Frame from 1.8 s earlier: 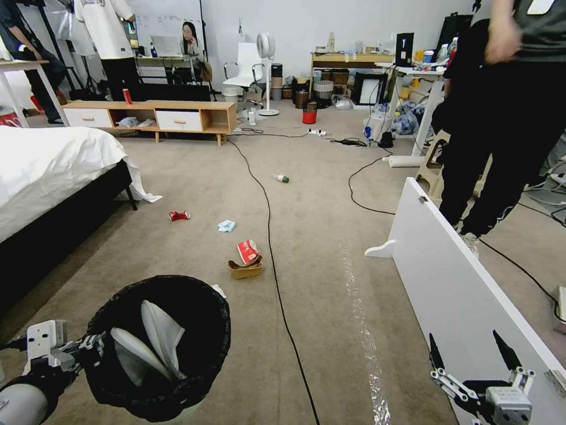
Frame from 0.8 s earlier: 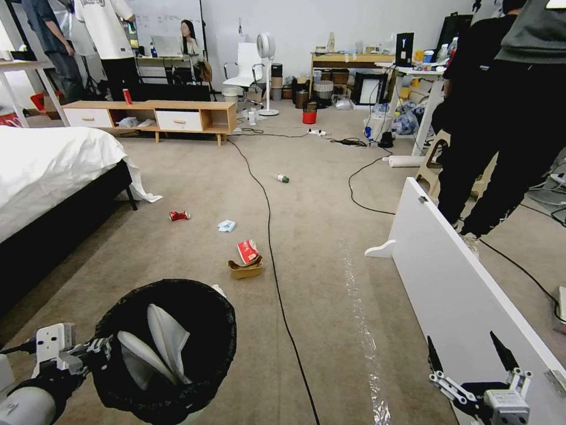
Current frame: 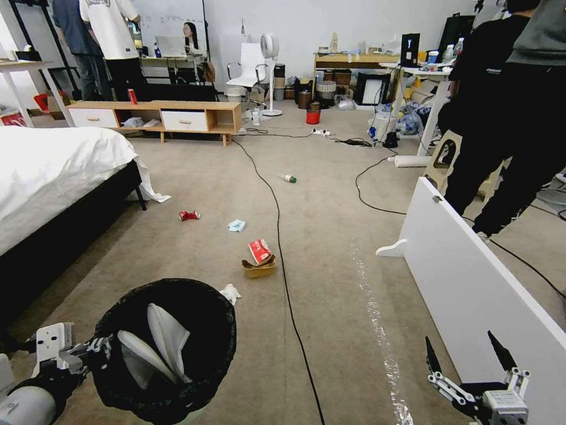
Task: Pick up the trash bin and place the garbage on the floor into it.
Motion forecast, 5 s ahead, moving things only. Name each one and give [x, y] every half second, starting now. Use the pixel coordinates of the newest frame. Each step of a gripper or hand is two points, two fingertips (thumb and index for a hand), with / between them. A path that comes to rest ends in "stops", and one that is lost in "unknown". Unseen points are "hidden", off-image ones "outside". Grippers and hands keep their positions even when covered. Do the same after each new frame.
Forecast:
trash bin with black liner: [165, 352] [165, 352] [164, 354] [166, 355] [170, 356] [179, 359] [185, 363] [186, 366] [188, 368] stops
crumpled white tissue: [227, 294] [250, 295] [277, 294] [292, 297] [305, 299] stops
brown paper container: [259, 267] [280, 267] [306, 267] [321, 268] [333, 270] stops
long black cable: [281, 257] [295, 257] [317, 257] [332, 257] [344, 257] stops
small bottle with green and white label: [288, 178] [301, 178] [319, 176] [331, 176] [341, 176] [346, 176] stops
robot's left gripper: [111, 332]/[113, 332] [111, 332]/[113, 331] [111, 333]/[113, 332] [112, 332]/[114, 331] [114, 332]/[116, 332] [128, 330]/[130, 329] [140, 337]/[143, 337] [139, 341]/[141, 341] [140, 342]/[142, 342] stops
robot's right gripper: [491, 339]/[429, 342] [491, 338]/[428, 343] [490, 338]/[427, 343] [488, 337]/[426, 343] [488, 337]/[425, 343] [496, 339]/[433, 345] [526, 342]/[459, 345] [519, 340]/[452, 346] stops

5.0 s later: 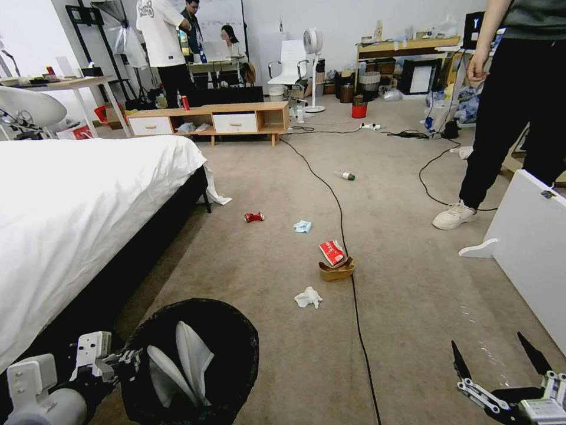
trash bin with black liner: [190, 371] [192, 370] [193, 370] [185, 372] [181, 368] [173, 363] [155, 357] [150, 356] [154, 357] [157, 359] [158, 361]
crumpled white tissue: [309, 297] [289, 298] [274, 298] [269, 298] [269, 298] [268, 311] [266, 341] [264, 388] [264, 420] [264, 424] [264, 424]
brown paper container: [337, 270] [319, 271] [305, 272] [300, 272] [300, 272] [301, 282] [303, 306] [306, 343] [310, 377] [312, 387] [311, 387]
long black cable: [348, 257] [330, 257] [317, 257] [313, 257] [313, 257] [313, 259] [314, 265] [317, 272] [324, 277] [327, 278] [355, 273]
small bottle with green and white label: [347, 176] [336, 179] [327, 181] [324, 181] [324, 181] [324, 184] [326, 192] [329, 203] [333, 212] stops
person's hand: [484, 78]/[476, 86] [475, 86]/[467, 93] [466, 91]/[458, 96] [463, 89]/[456, 94] outside outside outside outside outside [341, 258]/[346, 265] [368, 258]/[374, 267]
robot's left gripper: [142, 345]/[144, 345] [143, 345]/[145, 345] [144, 346]/[146, 346] [137, 347]/[139, 347] [130, 342]/[132, 342] [117, 339]/[119, 338] [93, 335]/[96, 334] [96, 335]/[98, 334] [102, 335]/[104, 334] stops
robot's right gripper: [521, 340]/[455, 347] [525, 340]/[458, 347] [526, 340]/[458, 347] [514, 338]/[448, 344] [503, 340]/[441, 342] [507, 338]/[444, 340] [506, 336]/[443, 340] [509, 334]/[445, 338] [508, 333]/[444, 337] [504, 333]/[441, 339] [464, 342]/[413, 354]

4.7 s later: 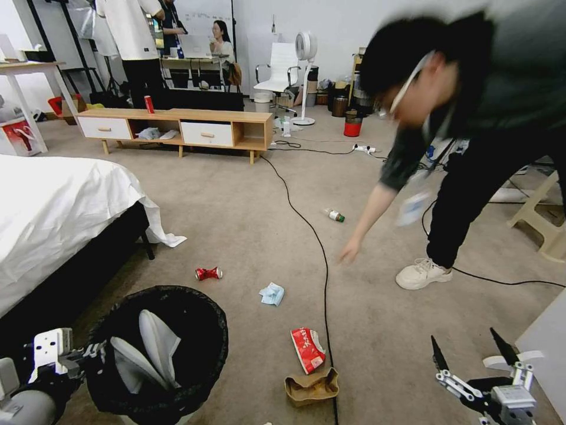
trash bin with black liner: [157, 359] [158, 363] [159, 366] [157, 373] [151, 383] [147, 391] [145, 396] [144, 397] [142, 400] stops
long black cable: [327, 278] [373, 269] [419, 260] [453, 252] [461, 245] [464, 241] [469, 240] stops
person's hand: [341, 258]/[346, 265] [386, 259]/[393, 268] [432, 260]/[441, 271] [464, 259]/[476, 271] [472, 250]/[486, 263] [483, 249]/[494, 261] [494, 248]/[499, 259] [496, 244]/[500, 251] stops
robot's left gripper: [103, 338]/[105, 337] [104, 338]/[107, 338] [107, 340]/[109, 340] [101, 353]/[104, 353] [92, 368]/[95, 367] [89, 376]/[91, 375] [86, 382]/[89, 381] [85, 385]/[88, 384] [83, 390]/[85, 389] stops
robot's right gripper: [495, 334]/[435, 341] [443, 359]/[399, 378] [403, 391]/outside [384, 415]/outside [360, 403]/outside [347, 402]/outside [325, 405]/outside [319, 421]/outside outside [307, 423]/outside [293, 414]/outside

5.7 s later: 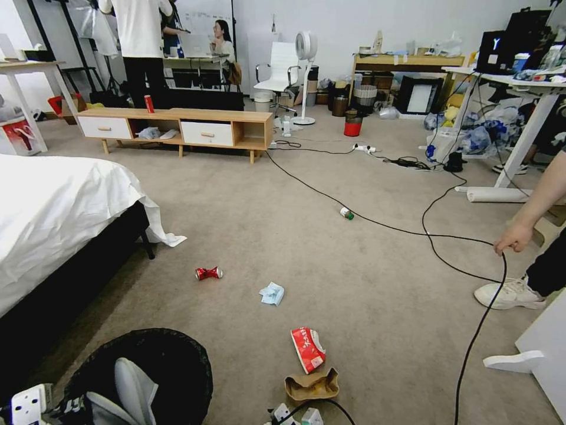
trash bin with black liner: [139, 405] [139, 405] [139, 405] [139, 405] [139, 405] [147, 396] [159, 398] stops
crumpled white tissue: [264, 424] [264, 424] [264, 424] hidden [272, 412] [341, 317] [338, 249] [206, 245] [125, 302] [146, 346] [160, 352]
robot's left gripper: [78, 395]/[81, 394] [78, 394]/[81, 393] [79, 394]/[82, 393] [79, 394]/[82, 392] [79, 393]/[82, 392] [87, 382]/[90, 381] [103, 382]/[105, 381] stops
robot's right gripper: [270, 414]/outside outside outside outside [277, 401]/[276, 402] [340, 313]/[340, 313] [340, 239]/[340, 239] [204, 221]/[204, 221] [118, 311]/[118, 311] [161, 333]/[160, 333] [170, 344]/[170, 344]

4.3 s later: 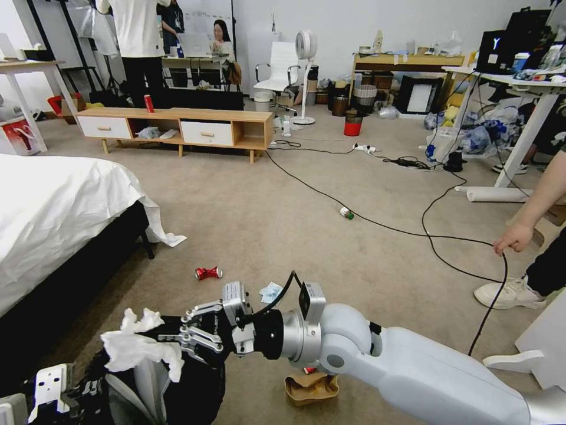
trash bin with black liner: [154, 394] [157, 397] [160, 400] [163, 401] [166, 403] [170, 404] [172, 404] [173, 402] stops
crumpled white tissue: [141, 344] [155, 350] [169, 356] [176, 372] [181, 390] [188, 407] [196, 416] stops
robot's left gripper: [98, 375]/[100, 375] [101, 377]/[104, 376] [105, 382]/[108, 381] [112, 388]/[114, 387] [113, 388]/[115, 388] [115, 389]/[117, 388] [116, 389]/[118, 388] [118, 386]/[120, 385] stops
robot's right gripper: [144, 332]/[144, 333] [170, 339]/[170, 339] [176, 340]/[170, 354] [186, 332]/[168, 374] [191, 327]/[170, 377] [201, 320]/[180, 365] [223, 316]/[201, 354] [268, 280]/[244, 304] [318, 286]/[292, 300] [326, 314]/[302, 330] [332, 342]/[306, 352]

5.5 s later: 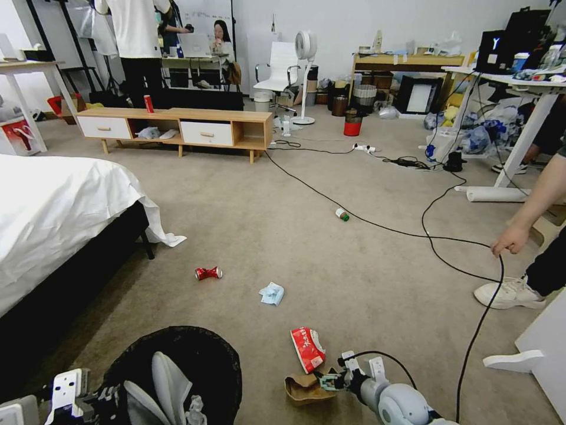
trash bin with black liner: [172, 399] [172, 399] [172, 399] [172, 399] [172, 398] [174, 396] [182, 390] [190, 385] stops
crumpled white tissue: [195, 412] [195, 412] [195, 412] [195, 412] [195, 412] [197, 410] [206, 405] [218, 402] [218, 406] [218, 407] hidden
brown paper container: [311, 387] [311, 387] [314, 388] [314, 389] [317, 390] [328, 378] [341, 313] [323, 264] [264, 290] [207, 340] [193, 363]
robot's left gripper: [117, 383]/[119, 382] [116, 383]/[119, 382] [116, 383]/[118, 382] [117, 382]/[119, 382] [117, 382]/[119, 381] [117, 380]/[120, 380] [128, 370]/[131, 370] [137, 368]/[139, 367] [138, 372]/[140, 372] stops
robot's right gripper: [342, 365]/[315, 374] [337, 374]/[310, 381] [342, 381]/[315, 387] [338, 381]/[318, 384] [330, 380]/[325, 381] [335, 368]/[335, 368] [354, 293]/[354, 293] [344, 241]/[344, 241] [291, 237]/[290, 237] [204, 283]/[204, 283] [189, 311]/[189, 311]

